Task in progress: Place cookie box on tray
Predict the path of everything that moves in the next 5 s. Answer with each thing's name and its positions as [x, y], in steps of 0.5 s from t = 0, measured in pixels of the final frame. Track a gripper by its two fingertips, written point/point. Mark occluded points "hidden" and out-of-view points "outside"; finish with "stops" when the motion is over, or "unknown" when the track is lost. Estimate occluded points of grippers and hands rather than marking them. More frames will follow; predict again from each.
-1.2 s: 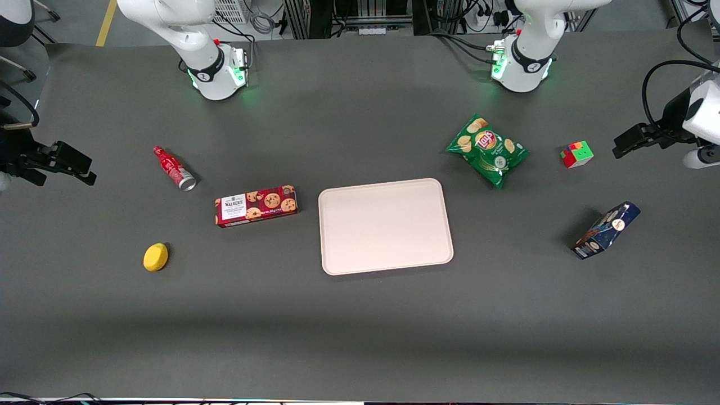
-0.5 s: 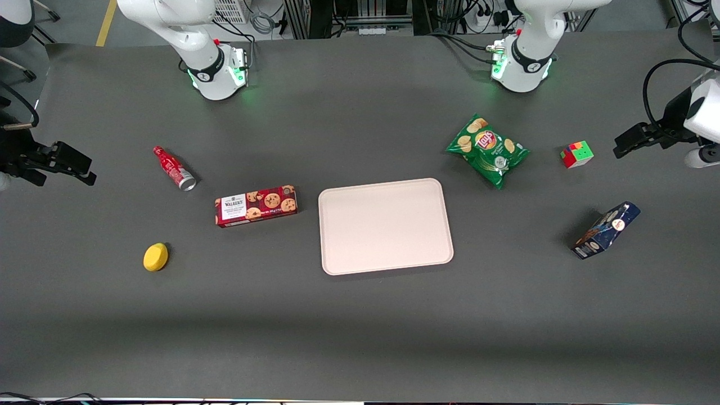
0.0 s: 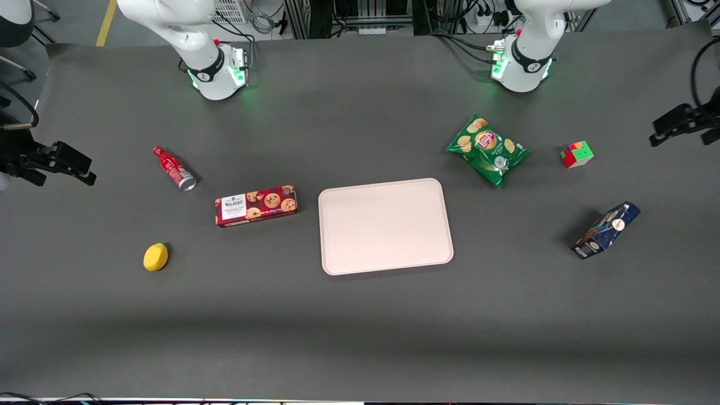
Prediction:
dark blue cookie box: [606, 230] [606, 230] [606, 230] [606, 230] [605, 230] [615, 211] [561, 178] [480, 186] [448, 213] [442, 223] [442, 224]
right gripper: [651, 143]/[655, 126] [643, 167]/[647, 152] [621, 207]/[623, 197] [604, 223]/[601, 209] [602, 228]/[599, 214] [619, 208]/[617, 196] [565, 178]/[562, 165] [481, 187]/[476, 174] [448, 213]/[442, 202] [444, 222]/[435, 213] [473, 208]/[467, 198]

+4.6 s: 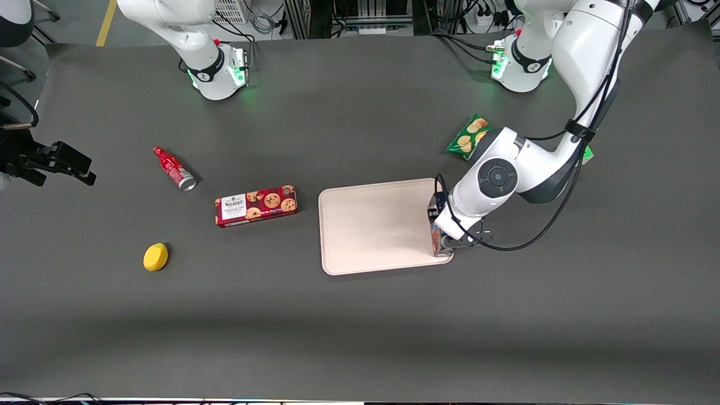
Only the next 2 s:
right gripper: [444, 223]/[434, 214] [482, 204]/[477, 193] [563, 158]/[561, 144] [623, 126]/[621, 111] [608, 138]/[605, 125]

